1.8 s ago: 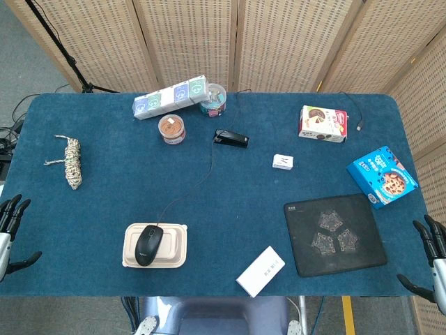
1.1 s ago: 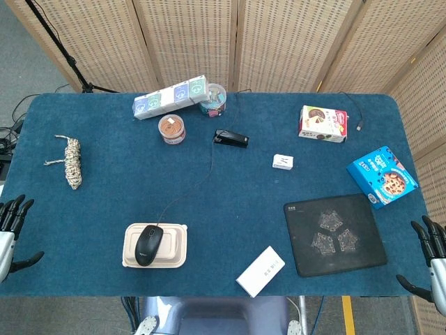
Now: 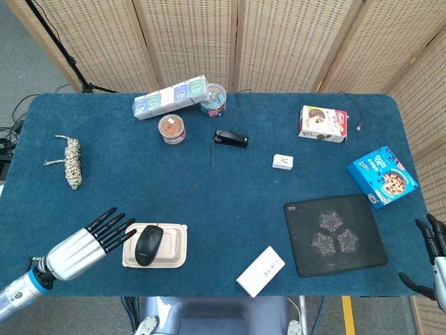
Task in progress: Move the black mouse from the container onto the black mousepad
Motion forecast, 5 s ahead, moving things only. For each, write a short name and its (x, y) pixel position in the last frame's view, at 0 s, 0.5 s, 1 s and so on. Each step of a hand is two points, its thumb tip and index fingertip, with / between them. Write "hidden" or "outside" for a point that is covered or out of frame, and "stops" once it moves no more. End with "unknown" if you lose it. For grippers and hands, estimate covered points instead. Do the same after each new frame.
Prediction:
black wired mouse: (148, 245) (148, 245) (148, 245) (147, 245) (147, 239) (158, 224) (187, 211) (223, 209) (238, 209) (240, 211) (241, 213)
left robot hand: (106, 251)/(136, 231) (138, 260)/(168, 245) (147, 260)/(177, 248) (146, 260)/(167, 251) (145, 255)/(163, 247) (156, 240)/(174, 231) (186, 227)/(203, 217) (223, 225)/(240, 215) (239, 226)/(255, 214) (241, 227)/(257, 214) (243, 227)/(263, 211)
right robot hand: (399, 274)/(416, 220) (403, 271)/(421, 218) (406, 271)/(426, 216) (406, 270)/(427, 216) (406, 270)/(426, 216) (406, 270)/(426, 216) (408, 269)/(429, 215) (411, 267)/(434, 213) (414, 266)/(439, 212) stops

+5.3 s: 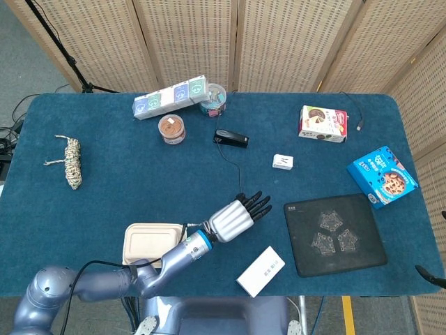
black wired mouse: (241, 214) (241, 214) (241, 214) (241, 214) (241, 214) (241, 214) hidden hidden hidden (255, 211) (255, 210)
left robot hand: (246, 226)/(271, 207) (210, 199)/(233, 175) (105, 216)/(114, 165) (70, 230)/(66, 176) (61, 231)/(52, 176) (63, 230)/(55, 175) (66, 229)/(59, 174) (66, 228)/(60, 173) (68, 230)/(63, 174) (72, 232)/(68, 177) (72, 232)/(68, 177)
right robot hand: (415, 266)/(442, 211) (407, 266)/(431, 212) (385, 251)/(402, 198) (332, 240)/(343, 189) (279, 228)/(286, 178) (238, 221)/(242, 175) (228, 226)/(225, 179) (226, 225)/(219, 179) (239, 221)/(234, 179) (254, 222)/(254, 179) (252, 223)/(254, 189)

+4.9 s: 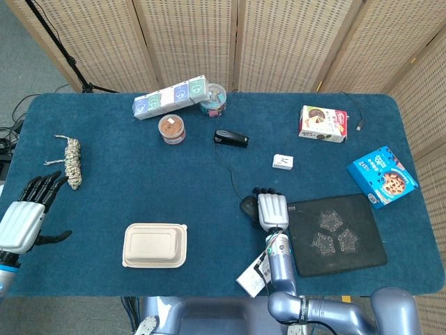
black wired mouse: (255, 211) (252, 209) (264, 198) (324, 197) (352, 207) (348, 212) (351, 211) (356, 212) stops
left robot hand: (72, 232)/(68, 177) (72, 232)/(68, 177) (74, 232)/(71, 179) (77, 234)/(76, 181) stops
right robot hand: (253, 223)/(254, 189) (249, 221)/(252, 188) (262, 211)/(267, 179) (319, 212)/(329, 180) (347, 219)/(359, 191) (344, 221)/(357, 194) (345, 221)/(359, 194) (349, 221)/(364, 194) (348, 221)/(363, 195) (344, 219)/(361, 190) (332, 214)/(356, 171)

